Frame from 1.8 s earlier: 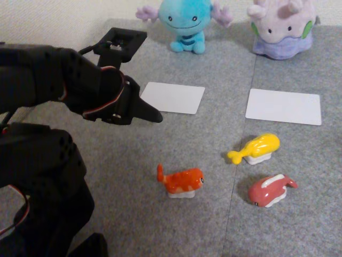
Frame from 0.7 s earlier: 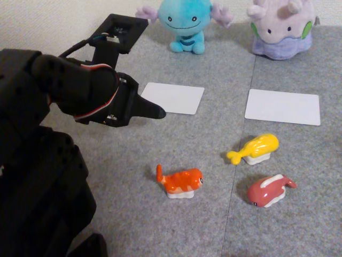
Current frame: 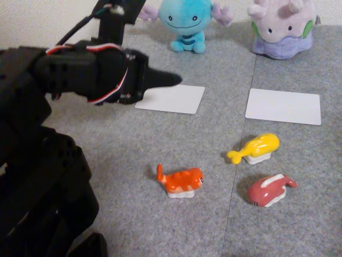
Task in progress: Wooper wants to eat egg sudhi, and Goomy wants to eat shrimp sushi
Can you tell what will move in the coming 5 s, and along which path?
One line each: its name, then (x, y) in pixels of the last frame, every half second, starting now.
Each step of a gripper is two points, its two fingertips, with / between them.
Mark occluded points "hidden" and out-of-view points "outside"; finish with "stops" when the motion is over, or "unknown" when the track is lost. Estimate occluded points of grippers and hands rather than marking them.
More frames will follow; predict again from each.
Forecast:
yellow egg sushi toy: (255, 149) (255, 149) (255, 149) (255, 149) (255, 149) (255, 149) (250, 147) (228, 111) (158, 51) (149, 64) (168, 75)
black robot gripper: (179, 77)/(182, 80) (210, 76)/(213, 79) (223, 84)/(241, 92) (215, 105)/(260, 122) (227, 123)/(271, 142) (235, 140)/(277, 160) (239, 146)/(266, 160) (225, 112)/(243, 119) (153, 51)/(171, 54) (143, 66)/(160, 68) (162, 77)/(180, 78)

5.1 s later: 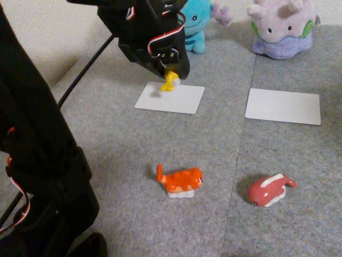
yellow egg sushi toy: (172, 76) (173, 94) (173, 94) (173, 94) (173, 94) (173, 94) (173, 94) hidden hidden hidden (173, 94)
orange shrimp sushi toy: (181, 182) (181, 182) (181, 182) (181, 182) (181, 182) (181, 182) (181, 182) (181, 182) (182, 179) (182, 175) (182, 175)
black robot gripper: (166, 78)/(184, 79) (164, 97)/(191, 98) (151, 75)/(196, 73) (151, 75)/(206, 74) (154, 81)/(218, 82) (155, 97)/(225, 95) (153, 146)/(223, 128) (170, 167)/(243, 163) (178, 175)/(251, 182) (147, 160)/(214, 158) (135, 175)/(197, 148)

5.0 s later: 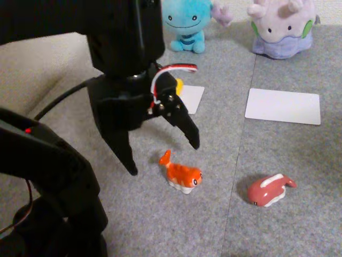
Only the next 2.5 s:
orange shrimp sushi toy: (182, 175) (182, 175) (182, 175) (181, 179) (180, 183) (180, 188)
black robot gripper: (135, 175)/(197, 148) (152, 185)/(199, 159) (151, 188)/(193, 166) (155, 190)/(194, 168) (159, 190)/(198, 170) (164, 191)/(202, 172)

